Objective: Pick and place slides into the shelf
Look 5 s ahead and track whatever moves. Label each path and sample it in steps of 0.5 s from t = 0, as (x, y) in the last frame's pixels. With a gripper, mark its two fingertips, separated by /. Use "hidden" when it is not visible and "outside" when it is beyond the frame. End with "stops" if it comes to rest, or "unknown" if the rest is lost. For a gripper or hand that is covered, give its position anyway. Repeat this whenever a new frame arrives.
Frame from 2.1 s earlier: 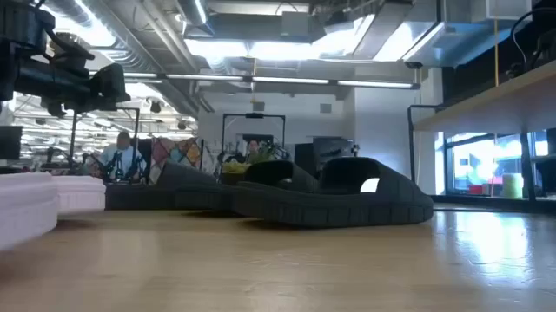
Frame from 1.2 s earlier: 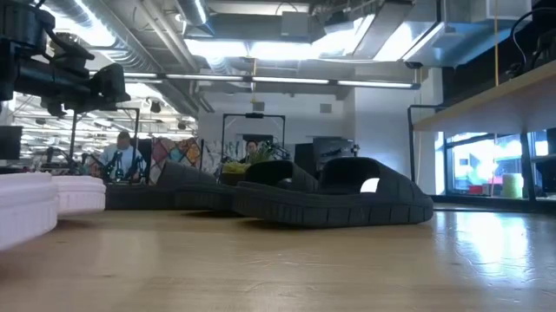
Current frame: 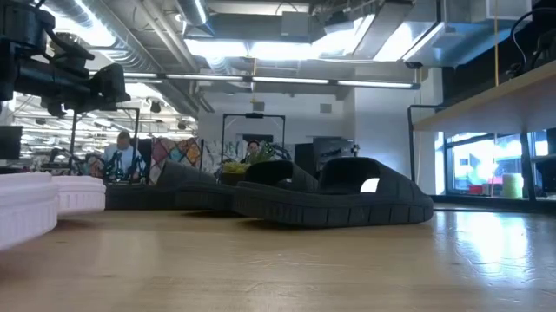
robot's left gripper: (118, 105)/(132, 100) (118, 105)/(132, 100) (118, 105)/(131, 100) (118, 105)/(132, 100) (119, 104)/(132, 99) (121, 104)/(134, 99) (120, 104)/(134, 99) (120, 104)/(134, 100) (120, 104)/(134, 100) (121, 105)/(133, 99) (140, 83)/(148, 75)

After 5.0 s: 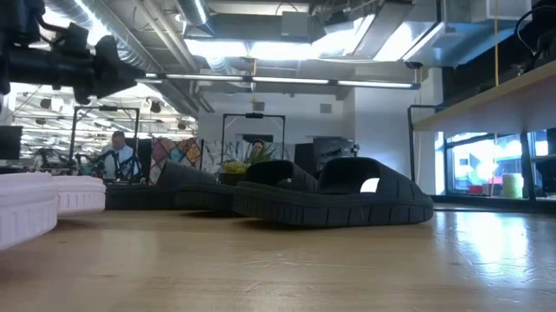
black slide sandal: (306, 186) (306, 186) (306, 186) (306, 186) (306, 186) (306, 186) (308, 186) (321, 186) (322, 186) (318, 185) (322, 158)
robot's left gripper: (140, 83)/(148, 75) (154, 38)/(161, 31) (204, 63)/(209, 59) (242, 83)/(245, 85) (261, 132)/(257, 140) (262, 169)/(256, 180) (266, 164)/(260, 176) (281, 179)/(274, 191) (282, 180)/(274, 193) (281, 185)/(279, 189) (281, 173)/(280, 176)

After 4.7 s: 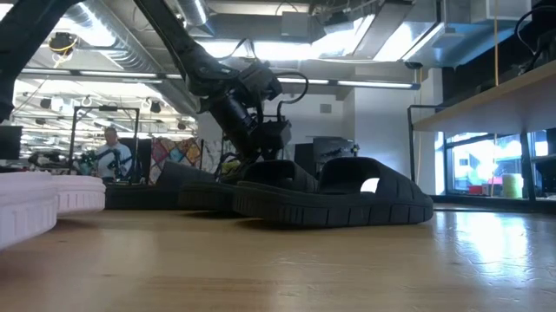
black slide sandal: (316, 185) (326, 141) (339, 99) (360, 65) (349, 82) (338, 100) (341, 107) (370, 119) (405, 141) (437, 146) (470, 151)
robot's left gripper: (281, 185)/(279, 188) (287, 150)/(286, 152) (305, 91)/(305, 93) (325, 50)/(324, 52) (305, 72)/(304, 74) (275, 86)/(273, 87) (268, 77)/(265, 77) (295, 94)/(292, 95) (341, 122)/(339, 123) (385, 140)/(383, 142) (401, 151)/(400, 153)

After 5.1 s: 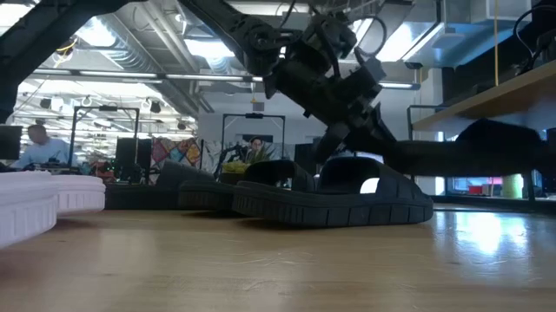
black slide sandal: (476, 153) (473, 170) (467, 186) (460, 194) (460, 194) (460, 194) (460, 194) (487, 196) stops
black slide sandal: (334, 196) (334, 196) (334, 196) (334, 197) (334, 197) (334, 197) (334, 197) (334, 197) (361, 197) stops
robot's left gripper: (402, 152)/(401, 155) (402, 151)/(399, 159) (402, 149)/(396, 163) (392, 162)/(385, 175) (331, 175)/(325, 183) (359, 145)/(362, 140) (356, 202)/(363, 201) (397, 189)/(407, 187) (386, 195)/(395, 192) (343, 171)/(348, 171) (300, 115)/(304, 106)

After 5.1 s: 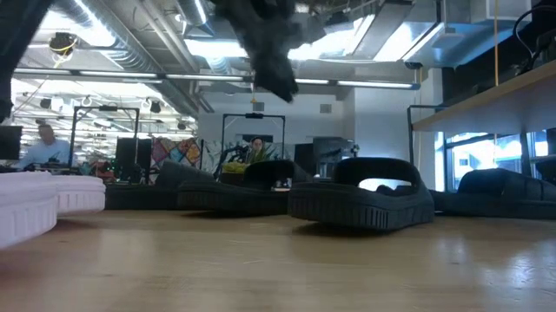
black slide sandal: (165, 190) (165, 190) (165, 190) (165, 190) (165, 190) (165, 190) (168, 166) (172, 137) (176, 107) (246, 80) (315, 94)
robot's left gripper: (292, 100)/(296, 92) (241, 68)/(247, 56) (199, 119)/(204, 112) (183, 138)/(169, 143) (179, 156)/(159, 167) (189, 171)/(170, 184) (190, 170)/(171, 183) (185, 172)/(184, 173) (212, 107)/(211, 108) (273, 71)/(273, 71) (343, 88)/(343, 89)

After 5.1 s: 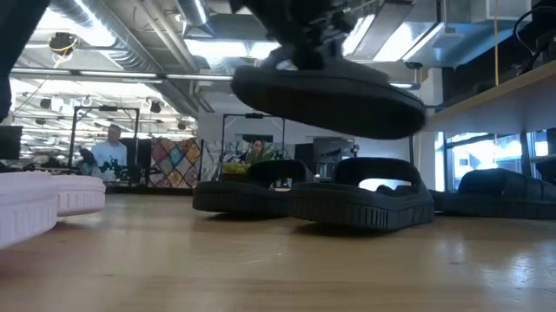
black slide sandal: (329, 99) (387, 130) (419, 143) (422, 153) (422, 153) (426, 160) stops
robot's left gripper: (354, 94)/(354, 94) (405, 122)/(405, 122) (436, 140)/(436, 141) (433, 140)/(430, 145) (432, 139)/(426, 150) (411, 129)/(402, 141) (325, 105)/(316, 104) (299, 91)/(288, 78) (310, 91)/(298, 81) (317, 88)/(297, 89) (321, 85)/(305, 87)

